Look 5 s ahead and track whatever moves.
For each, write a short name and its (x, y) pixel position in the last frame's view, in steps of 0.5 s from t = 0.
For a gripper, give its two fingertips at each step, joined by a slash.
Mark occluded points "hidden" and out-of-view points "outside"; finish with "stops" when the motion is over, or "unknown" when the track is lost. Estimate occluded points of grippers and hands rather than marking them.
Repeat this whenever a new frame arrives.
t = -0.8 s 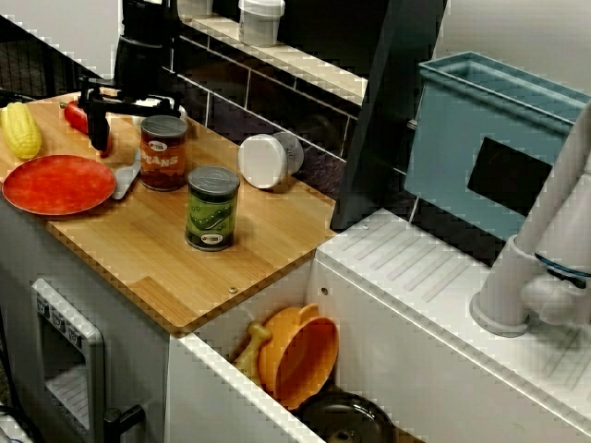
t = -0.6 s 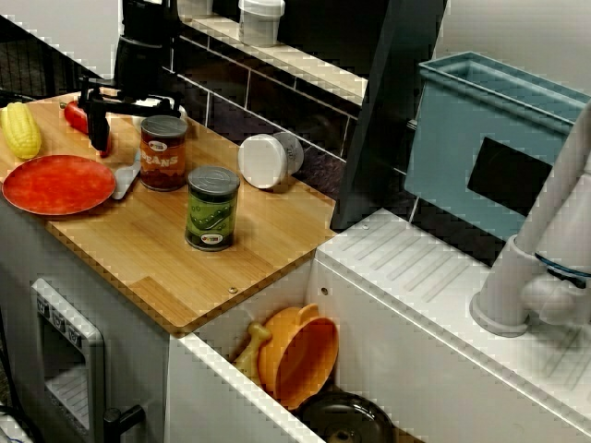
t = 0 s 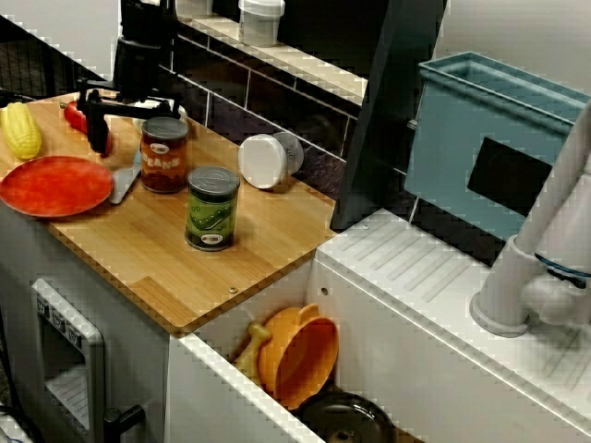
red plate: (56, 186) (46, 190) stops
orange-brown can of beans: (164, 155) (170, 163) (171, 164) (171, 164) (173, 166) stops
black robot gripper: (99, 151)/(155, 157) (91, 151)/(145, 160) (96, 144)/(149, 151) (102, 142)/(154, 147) (98, 158)/(150, 160) (93, 169)/(146, 171) (93, 168)/(146, 170) (95, 166)/(146, 167) (103, 170)/(153, 170) (117, 172)/(152, 173) (128, 174)/(145, 174)

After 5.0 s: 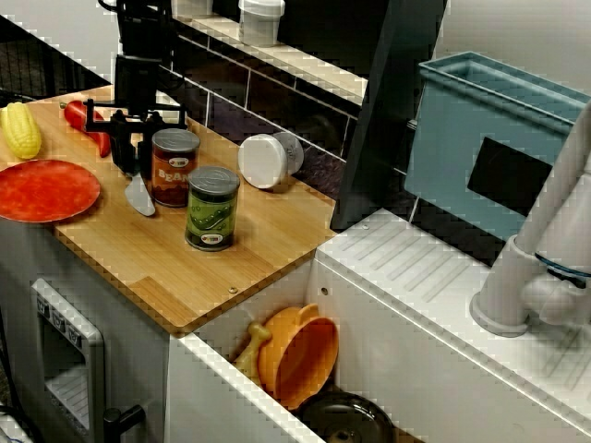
toy knife with blue handle: (138, 184) (133, 184) (122, 187) stops
black robot gripper: (128, 174)/(145, 174) (123, 170)/(141, 171) (112, 159)/(131, 160) (104, 149)/(123, 150) (95, 136)/(121, 137) (74, 129)/(122, 126) (71, 124)/(123, 118) (74, 119)/(124, 110) (76, 115)/(125, 105) (78, 112)/(127, 104) (79, 109)/(128, 103)

